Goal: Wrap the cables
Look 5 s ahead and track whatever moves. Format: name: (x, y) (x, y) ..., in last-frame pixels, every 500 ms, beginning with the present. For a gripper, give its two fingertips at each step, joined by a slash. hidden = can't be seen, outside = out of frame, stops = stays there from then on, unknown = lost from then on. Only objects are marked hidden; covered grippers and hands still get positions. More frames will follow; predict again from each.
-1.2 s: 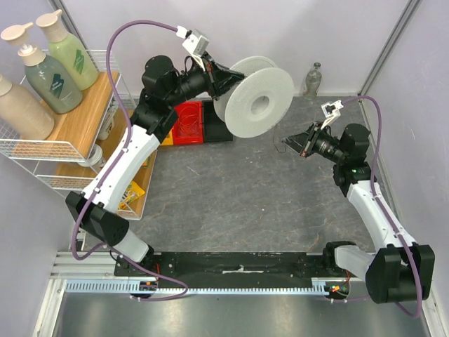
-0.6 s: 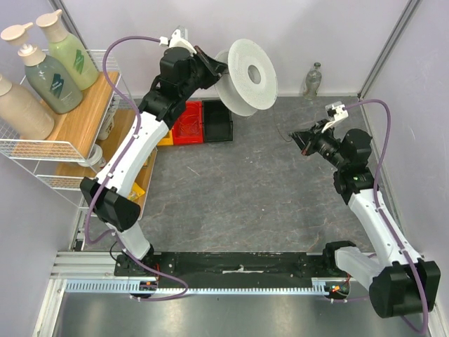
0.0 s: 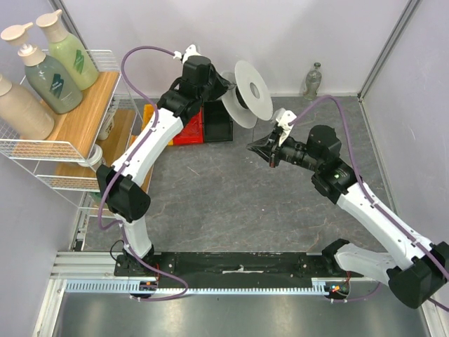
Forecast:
white spool: (246, 94) (253, 119) (253, 135) (247, 134) (244, 132) (245, 135) (245, 139) (248, 154) (248, 163) (250, 170) (253, 178)
thin black cable: (249, 110) (250, 122) (250, 130) (247, 130) (246, 132) (248, 139) (248, 143) (249, 154) (249, 161) (251, 167) (254, 174)
robot's left gripper: (228, 83)/(228, 83) (241, 109)/(241, 109) (243, 118)/(243, 118) (238, 118)/(238, 118) (240, 130)/(240, 130) (243, 136)/(243, 136) (244, 139)/(244, 139) (246, 147)/(246, 147) (247, 152)/(247, 152) (249, 155)/(249, 155) (251, 161)/(251, 161)
robot's right gripper: (248, 145)/(248, 145) (238, 122)/(238, 122) (245, 104)/(245, 104) (258, 104)/(258, 104) (262, 119)/(262, 119) (261, 124)/(261, 124) (262, 127)/(262, 127) (265, 146)/(265, 146) (266, 157)/(266, 157) (267, 161)/(267, 161) (271, 169)/(271, 169)

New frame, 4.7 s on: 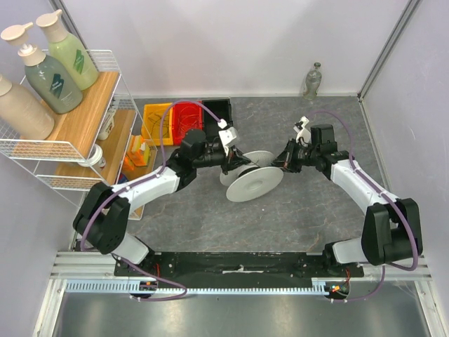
white spool: (251, 176) (253, 176) (252, 170) (252, 168) (254, 169) (252, 169) (252, 169) (259, 167) (262, 163) (263, 160) (266, 160)
thin black cable: (253, 171) (255, 176) (255, 182) (255, 181) (255, 181) (255, 181) (254, 181) (257, 180) (259, 176) (259, 172) (264, 171)
robot's left gripper: (250, 160)/(250, 160) (251, 157)/(251, 157) (250, 151)/(250, 151) (250, 148)/(250, 148) (252, 149)/(252, 149) (253, 149)/(253, 149) (251, 148)/(252, 149) (238, 138)/(246, 139) (232, 123)/(243, 125) (221, 103)/(237, 109) (208, 113)/(225, 122)
robot's right gripper: (270, 166)/(270, 166) (281, 167)/(282, 167) (286, 156)/(296, 161) (283, 162)/(294, 165) (278, 167)/(287, 167) (276, 168)/(279, 167) (274, 170)/(274, 170) (279, 167)/(279, 167) (284, 162)/(284, 162) (284, 158)/(285, 160) (287, 157)/(297, 162)

